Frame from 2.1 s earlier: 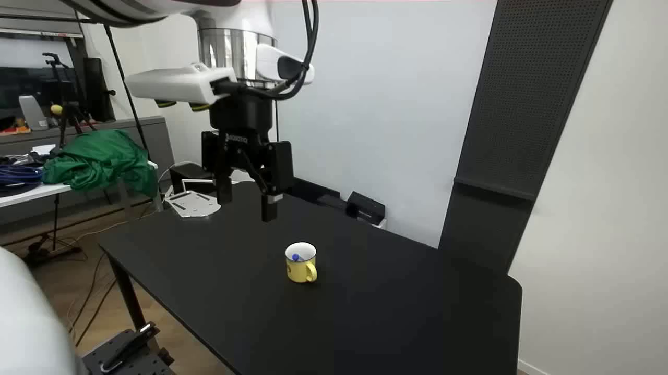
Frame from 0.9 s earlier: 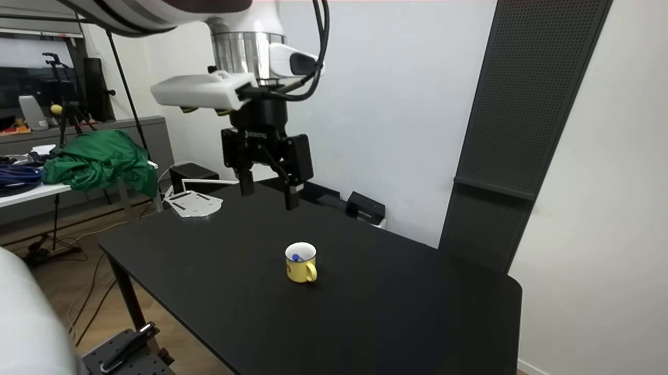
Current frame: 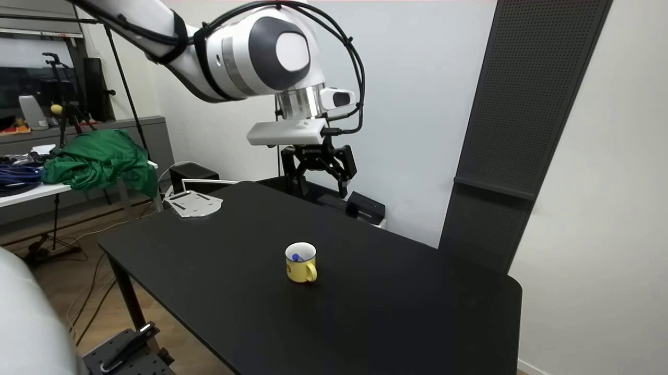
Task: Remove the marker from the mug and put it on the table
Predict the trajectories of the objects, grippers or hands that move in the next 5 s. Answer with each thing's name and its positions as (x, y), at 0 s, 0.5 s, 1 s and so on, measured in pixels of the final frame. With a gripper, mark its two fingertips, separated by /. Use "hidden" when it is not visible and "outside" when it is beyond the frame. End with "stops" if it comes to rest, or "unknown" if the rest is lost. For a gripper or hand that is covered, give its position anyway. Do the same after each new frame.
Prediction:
gripper: (343, 195)/(307, 193) (335, 210)/(300, 208) (334, 211)/(299, 209) (327, 224)/(293, 225) (315, 234)/(283, 236) (307, 241)/(277, 239) (312, 249)/(283, 246) (311, 256)/(287, 253) (304, 261)/(294, 260) (297, 263)/(297, 263) (304, 260)/(291, 260)

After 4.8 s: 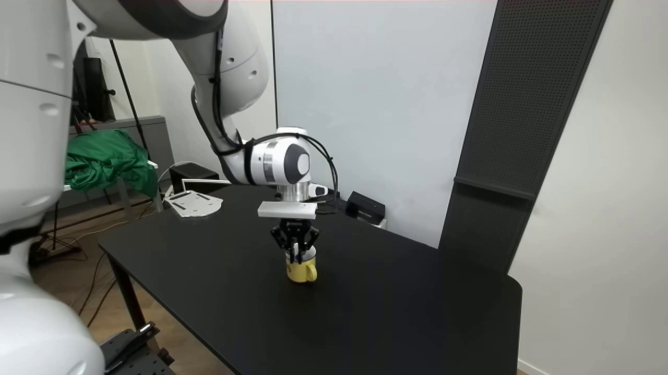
blue and grey marker: (302, 266) (302, 266) (302, 266) (302, 266) (302, 266) (301, 262) (295, 243) (289, 223) (277, 230) (271, 256) (269, 256)
gripper: (300, 262)/(294, 261) (309, 256)/(287, 257) (314, 249)/(284, 252) (308, 259)/(289, 260) (302, 262)/(296, 263) (303, 259)/(296, 260) (300, 232)/(293, 233) (288, 211)/(282, 212) (275, 211)/(268, 211) (273, 222)/(267, 222) (287, 235)/(268, 235)

